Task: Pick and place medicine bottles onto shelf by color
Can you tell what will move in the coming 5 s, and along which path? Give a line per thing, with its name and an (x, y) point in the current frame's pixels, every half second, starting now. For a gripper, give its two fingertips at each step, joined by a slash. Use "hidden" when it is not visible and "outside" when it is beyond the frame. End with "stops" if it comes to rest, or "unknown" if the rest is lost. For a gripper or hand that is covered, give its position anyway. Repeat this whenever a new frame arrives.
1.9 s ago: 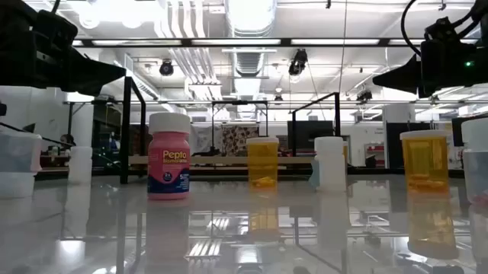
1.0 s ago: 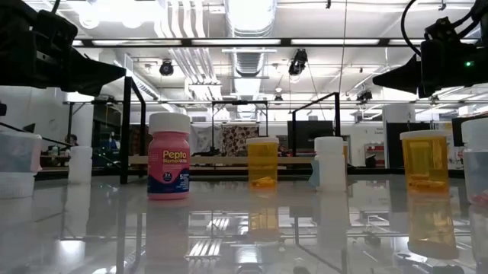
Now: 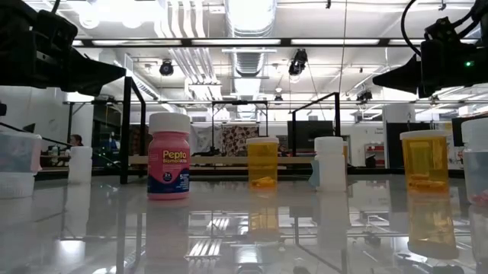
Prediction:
robot's left gripper: (125, 81)/(125, 81) (125, 81)/(125, 81) (127, 69)/(127, 69) (118, 10)/(118, 10) outside outside outside outside (275, 82)/(275, 82) (265, 114)/(270, 110) (260, 122)/(274, 120)
robot's right gripper: (372, 89)/(372, 90) (372, 89)/(372, 90) (372, 89)/(372, 90) (371, 85)/(372, 87) (370, 69)/(371, 71) (389, 11)/(386, 14) (393, 6)/(390, 8) (392, 7)/(390, 9) (391, 9)/(389, 11) (390, 12)/(387, 14) (389, 14)/(387, 16)

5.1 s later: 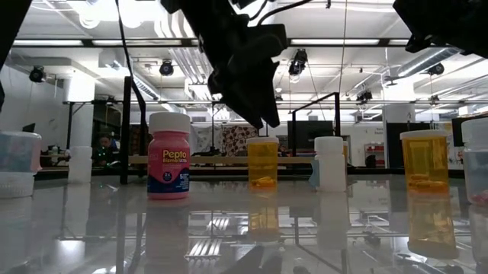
amber pill bottle: (263, 162) (263, 162) (263, 162) (263, 162) (233, 142) (203, 122) (189, 138) (186, 141) stops
robot's left gripper: (260, 126)/(274, 125) (255, 142)/(270, 142) (254, 143)/(267, 144) (256, 144)/(265, 144) (240, 90)/(245, 88) (197, 101)/(202, 102) (187, 124)/(192, 125) (183, 128)/(190, 130) (183, 128)/(189, 130) (183, 125)/(193, 127) (191, 110)/(196, 112)

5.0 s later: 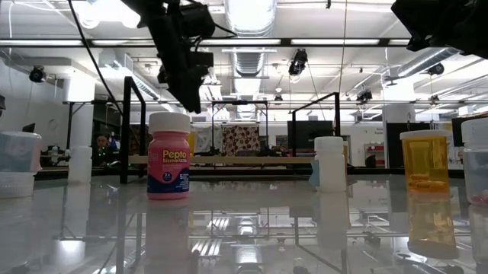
robot's left gripper: (191, 110)/(196, 112) (188, 119)/(189, 120) (181, 127)/(181, 127) (178, 122)/(178, 122) (190, 119)/(190, 119) (179, 133)/(179, 133) (167, 131)/(167, 132) (166, 126)/(166, 126) (203, 71)/(203, 71) outside outside
robot's right gripper: (387, 17)/(385, 18) (387, 17)/(385, 18) (387, 18)/(385, 19) (387, 18)/(385, 19) (387, 18)/(385, 18) (387, 18)/(385, 19) (387, 18)/(385, 19) (386, 18)/(385, 19) (387, 21)/(385, 22) outside outside

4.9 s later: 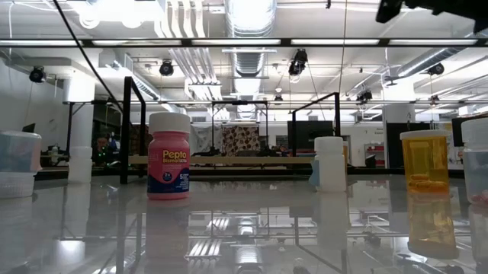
pink Pepto-Bismol bottle: (169, 156) (169, 156) (169, 156) (169, 156) (169, 156) (169, 156) (169, 156) (179, 140) (221, 94) (236, 114) (236, 132)
robot's right gripper: outside (320, 16)/(318, 19) (285, 4)/(283, 8) (236, 38)/(234, 44) (214, 88)/(208, 104) (179, 132)/(178, 141) (174, 128)/(174, 135) (187, 115)/(185, 122) (225, 69)/(226, 76) (228, 97)/(232, 102) (229, 113)/(235, 116)

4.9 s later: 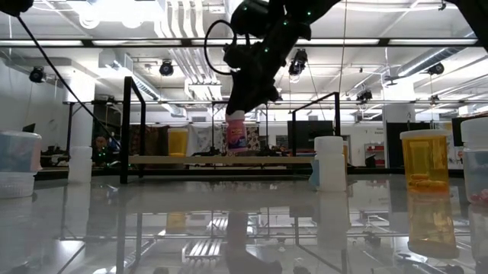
white medicine bottle: (330, 164) (330, 164) (330, 164) (330, 164) (330, 164) (330, 164) (330, 164) (327, 162) (254, 72) (255, 94) (257, 115)
robot's right gripper: (229, 113)/(234, 116) (229, 113)/(236, 117) (228, 112)/(236, 116) (245, 81)/(250, 88) (294, 74)/(291, 87) (334, 133)/(318, 136) (335, 154)/(323, 153) (328, 150)/(322, 150) (254, 56)/(255, 63) (224, 55)/(226, 58) (250, 100)/(247, 100)

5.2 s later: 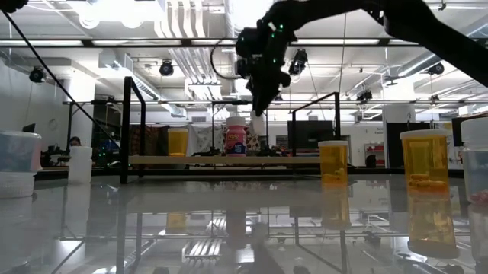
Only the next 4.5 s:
white medicine bottle: (258, 123) (262, 134) (263, 139) (265, 143) (265, 145) (265, 145) (268, 145) stops
robot's right gripper: (257, 115)/(254, 115) (259, 126)/(257, 126) (258, 132)/(257, 132) (259, 131)/(257, 131) (259, 123)/(259, 123) (263, 130)/(263, 130) (265, 130)/(265, 130) (263, 132)/(263, 132) (265, 132)/(265, 132) (261, 88)/(261, 88)

